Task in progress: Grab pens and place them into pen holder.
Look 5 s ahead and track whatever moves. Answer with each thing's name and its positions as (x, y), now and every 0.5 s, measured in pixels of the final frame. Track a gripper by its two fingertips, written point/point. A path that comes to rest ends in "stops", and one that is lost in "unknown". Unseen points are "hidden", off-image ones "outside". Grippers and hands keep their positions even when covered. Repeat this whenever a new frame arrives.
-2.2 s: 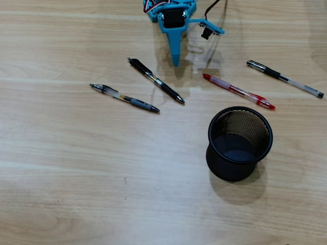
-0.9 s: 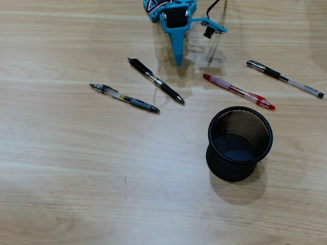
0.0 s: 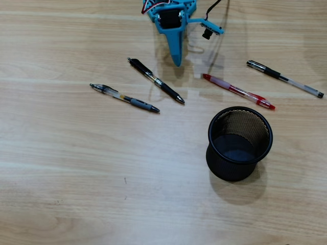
gray grip pen: (125, 99) (125, 99) (125, 99) (125, 99) (125, 99) (125, 98) (133, 92) (167, 82) (202, 72) (253, 88) (259, 132)
blue robot gripper: (178, 66)/(179, 64) (163, 26)/(165, 24) (153, 28)/(155, 27) (120, 58)/(128, 53) (102, 100)/(127, 77) (113, 112)/(128, 91) (132, 97)/(136, 90) (164, 87)/(172, 81) (197, 78)/(207, 71) (247, 96)/(259, 90) (268, 113)/(284, 106)

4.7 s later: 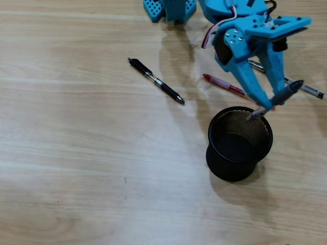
gray grip pen: (275, 100) (249, 153) (239, 152) (233, 152) (235, 153) (236, 154) (233, 151) (229, 147) (225, 143) (229, 146) (231, 148)
black retractable pen: (156, 81) (156, 81) (156, 81) (156, 81) (156, 81) (156, 81) (156, 76) (155, 71) (154, 65) (195, 47) (248, 71)
blue robot gripper: (269, 108)/(281, 103) (267, 117)/(287, 108) (225, 85)/(235, 82) (192, 68)/(197, 66) (171, 74)/(178, 67) (150, 79)/(160, 69) (148, 78)/(156, 68) (150, 75)/(157, 67) (153, 72)/(157, 66) (193, 52)/(203, 46) (246, 75)/(259, 69)

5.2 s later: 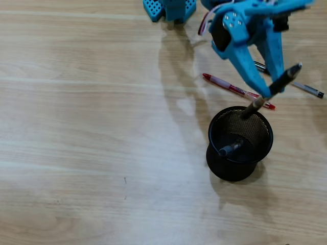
black retractable pen: (270, 92) (255, 113) (240, 135) (228, 152) stops
red pen: (239, 92) (239, 92) (239, 92) (239, 92) (239, 92) (239, 92) (239, 92) (239, 92) (241, 89) (247, 82) (264, 66)
blue robot gripper: (268, 96)/(281, 90) (260, 88)/(269, 83) (251, 79)/(258, 76) (243, 70)/(247, 69) (233, 60)/(236, 59) (233, 85)/(243, 69) (228, 99)/(244, 78) (229, 98)/(243, 81) (235, 92)/(244, 82) (241, 85)/(248, 80) (253, 72)/(262, 68)

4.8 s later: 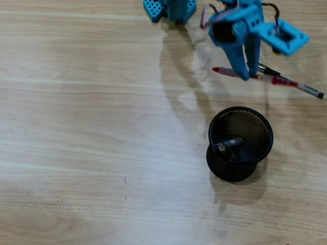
red pen: (255, 77) (276, 50) (295, 57) (274, 96) (251, 152) (244, 151) (240, 151) stops
blue robot gripper: (246, 80)/(253, 76) (263, 60)/(275, 56) (283, 71)/(297, 67) (264, 106)/(276, 101) (253, 114)/(270, 108) (267, 91)/(275, 88) (271, 41)/(275, 40) (293, 34)/(296, 32) (290, 60)/(302, 35) (284, 83)/(299, 56) (288, 82)/(299, 62)

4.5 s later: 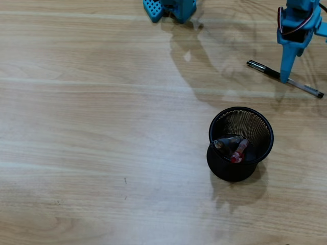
clear capped pen: (285, 79) (286, 76) (287, 73) (287, 66) (281, 46) (275, 26) (277, 36) (287, 86) (271, 118) (254, 149) (254, 149)
blue robot gripper: (284, 83)/(299, 56) (288, 82)/(299, 62) (293, 80)/(299, 68) (295, 75)/(299, 68) (291, 49)/(298, 44) (286, 24)/(297, 21) (288, 32)/(300, 30) (296, 80)/(307, 77) (285, 89)/(295, 87) (275, 97)/(284, 96) (218, 79)/(222, 77)

